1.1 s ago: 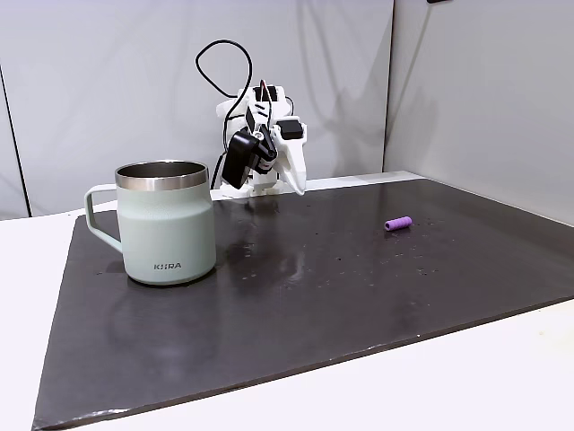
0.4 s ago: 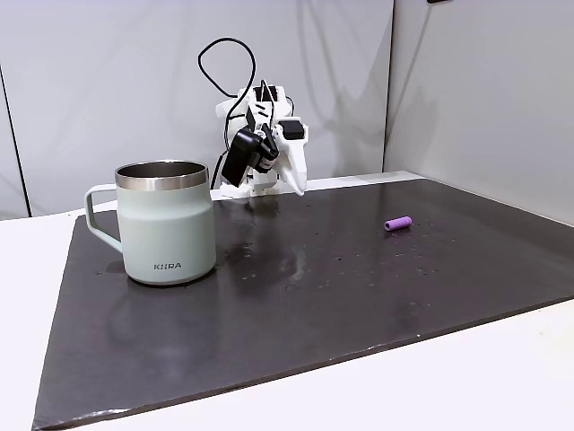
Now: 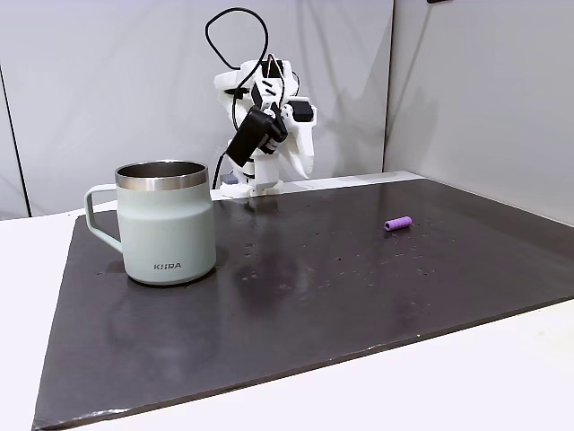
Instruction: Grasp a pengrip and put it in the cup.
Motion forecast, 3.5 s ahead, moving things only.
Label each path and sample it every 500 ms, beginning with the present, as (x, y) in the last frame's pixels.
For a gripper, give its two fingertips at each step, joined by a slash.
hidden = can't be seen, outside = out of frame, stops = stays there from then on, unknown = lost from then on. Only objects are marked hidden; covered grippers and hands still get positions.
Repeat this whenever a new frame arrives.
purple pen grip: (398, 224) (398, 224) (398, 224) (398, 224) (398, 224) (380, 202) (345, 165) (235, 131)
white robot gripper: (305, 177)/(309, 176) (326, 184)/(330, 182) (354, 193)/(359, 193) (372, 206)/(383, 211) (387, 221)/(405, 230) (374, 201)/(391, 210) (343, 164)/(354, 170) (236, 131)/(243, 136)

